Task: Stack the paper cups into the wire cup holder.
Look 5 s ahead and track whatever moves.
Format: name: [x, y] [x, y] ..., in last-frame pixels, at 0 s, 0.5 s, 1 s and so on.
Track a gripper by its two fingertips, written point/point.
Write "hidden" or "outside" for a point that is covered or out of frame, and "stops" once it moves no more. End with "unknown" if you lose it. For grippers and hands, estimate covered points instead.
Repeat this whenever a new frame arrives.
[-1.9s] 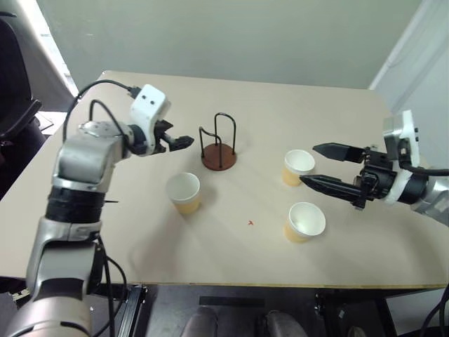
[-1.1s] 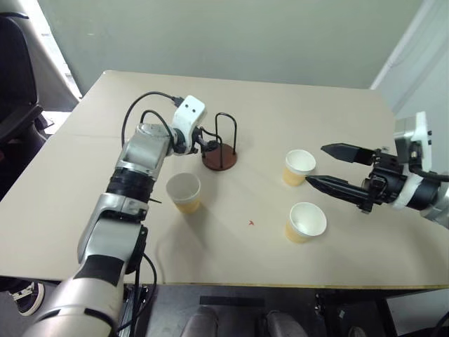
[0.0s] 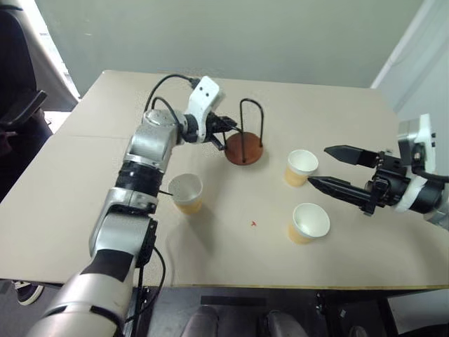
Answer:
wire cup holder with wooden base: [243, 136] [251, 168] [255, 200] [258, 222] [260, 224] [261, 223] [259, 222] [259, 222] [257, 222] stops
yellow and white paper cup: [306, 222] [306, 222] [306, 222] [306, 222] [306, 222] [306, 222] [306, 222] [307, 223] [293, 198] [278, 173] [269, 190]
left gripper: [235, 123]/[237, 126] [246, 151]/[248, 154] [254, 179]/[256, 183] [260, 196]/[258, 209] [260, 184]/[255, 217] [252, 154]/[252, 189] [220, 166]/[223, 200] [217, 162]/[224, 195] [211, 166]/[218, 199] [205, 169]/[211, 202] [202, 172]/[208, 205]
right gripper: [324, 150]/[307, 178] [326, 165]/[315, 198] [330, 183]/[324, 222] [331, 190]/[327, 230] [330, 189]/[325, 229] [325, 206]/[320, 244] [306, 219]/[305, 258] [304, 233]/[302, 241] [297, 204]/[291, 214] [290, 175]/[281, 188] [282, 181]/[278, 203]

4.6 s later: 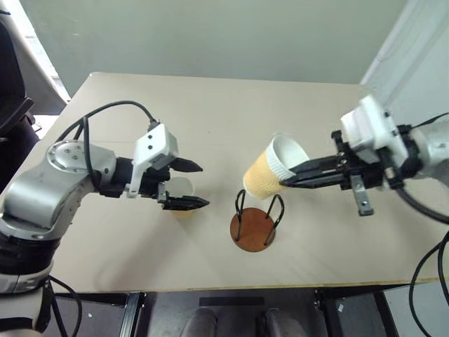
yellow and white paper cup: [275, 168] [267, 194] [257, 215] stops
yellow and white paper cup: hidden [293, 166] [293, 166] [293, 166] [293, 166] [289, 150] [284, 133] [273, 163] [263, 193] [258, 207] [257, 211]
left gripper: [203, 170]/[210, 203] [201, 172]/[208, 205] [199, 171]/[206, 204] [199, 172]/[207, 204] [201, 173]/[208, 206] [199, 171]/[207, 204] [199, 172]/[207, 204] [200, 172]/[208, 205] [200, 173]/[209, 206] [171, 157]/[178, 192] [164, 168]/[169, 198]
right gripper: [288, 169]/[279, 183] [280, 182]/[278, 206] [272, 185]/[279, 225] [295, 156]/[292, 188] [288, 166]/[283, 192] [289, 154]/[281, 164] [291, 134]/[278, 148] [279, 162]/[273, 178] [268, 191]/[268, 208] [277, 168]/[283, 200] [310, 147]/[316, 183]

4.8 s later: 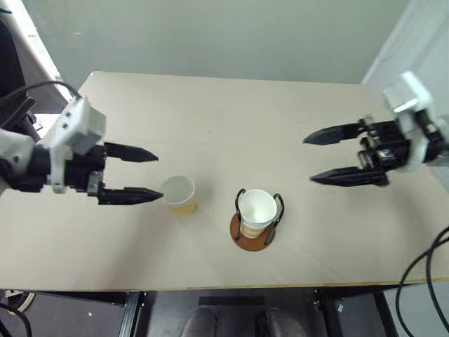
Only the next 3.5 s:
yellow and white paper cup: [178, 197] [177, 197] [178, 199] [227, 174] [269, 164] [265, 179] [261, 194] [258, 206]
left gripper: [159, 159]/[164, 194] [172, 181]/[176, 202] [182, 200]/[186, 207] [226, 175]/[231, 185] [265, 164]/[269, 177] [252, 166]/[254, 186] [239, 168]/[238, 195] [207, 174]/[210, 203]
right gripper: [302, 142]/[309, 178] [321, 154]/[327, 191] [338, 162]/[342, 200] [340, 147]/[345, 188] [342, 133]/[348, 178] [342, 153]/[345, 194] [342, 173]/[342, 209] [350, 190]/[345, 219]

